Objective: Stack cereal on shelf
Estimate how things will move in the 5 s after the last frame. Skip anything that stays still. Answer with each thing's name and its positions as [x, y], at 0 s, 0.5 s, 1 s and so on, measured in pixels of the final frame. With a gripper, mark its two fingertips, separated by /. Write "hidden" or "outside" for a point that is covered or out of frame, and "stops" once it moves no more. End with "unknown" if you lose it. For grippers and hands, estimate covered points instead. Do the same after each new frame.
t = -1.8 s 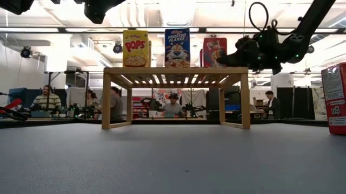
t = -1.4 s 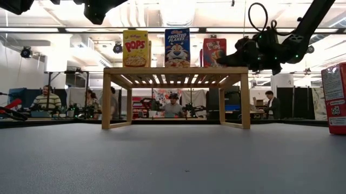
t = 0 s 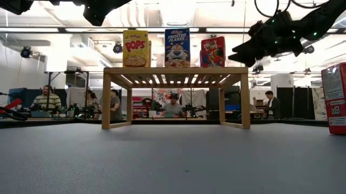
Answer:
robot's left gripper: outside outside outside outside outside outside outside outside outside stops
robot's right gripper: [230, 50]/[227, 57] [236, 43]/[231, 50] [224, 44]/[221, 49] [222, 49]/[221, 54] [221, 52]/[222, 56] [224, 54]/[224, 57] [247, 35]/[241, 45] [272, 36]/[263, 49] [295, 31]/[288, 45] [336, 52]/[323, 63] outside/[335, 77]

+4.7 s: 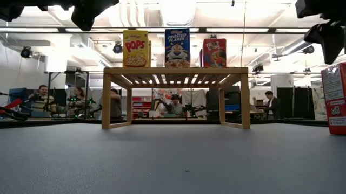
red Froot Loops box: [341, 99] [341, 99] [334, 89] [297, 54] [267, 27] [250, 31] [237, 23] [230, 36] [227, 44] [224, 45] [223, 46]
robot's left gripper: outside [119, 2]/outside [119, 2]/outside [119, 2]/outside [121, 7]/outside [139, 5]/outside outside [148, 6]/outside stops
robot's right gripper: outside/[329, 65] outside/[336, 80] outside/[334, 70] [305, 32]/[296, 40] outside [256, 7]/[250, 12] [240, 3]/[237, 7] [230, 18]/[228, 21] [223, 30]/[221, 32] [221, 31]/[219, 32] [218, 30]/[216, 31]

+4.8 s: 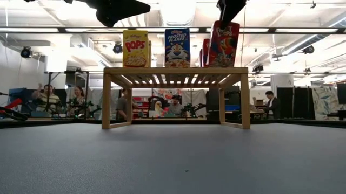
robot's left gripper: [147, 7]/outside [147, 7]/outside [147, 8]/outside [148, 10]/outside outside outside [81, 14]/outside [82, 28]/[80, 17] stops
robot's right gripper: [220, 31]/[218, 32] [217, 32]/[215, 33] [216, 39]/[214, 39] [216, 33]/[214, 35] [216, 34]/[214, 35] [216, 34]/[215, 36] [216, 34]/[215, 36] [216, 33]/[215, 35] [216, 32]/[214, 35] [227, 38]/[224, 40] [225, 38]/[223, 41]

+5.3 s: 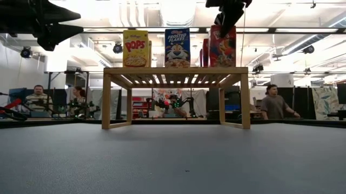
robot's right gripper: [220, 38]/[218, 41] [216, 39]/[214, 42] [219, 40]/[217, 42] [218, 39]/[216, 42] [215, 41]/[213, 44] [215, 41]/[214, 44] [218, 41]/[215, 46] [222, 40]/[219, 44] [231, 32]/[229, 36] outside outside

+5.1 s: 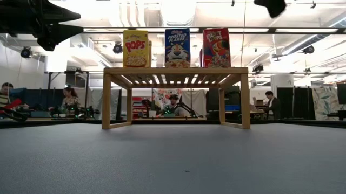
robot's right gripper: outside [290, 0]/[279, 13] [271, 28]/[265, 36] [262, 59]/[261, 61] [261, 70]/[261, 70] [261, 77]/[261, 77] [269, 71]/[269, 71] [272, 59]/[272, 59] [263, 71]/[263, 71] [261, 76]/[261, 76] [261, 76]/[261, 76]

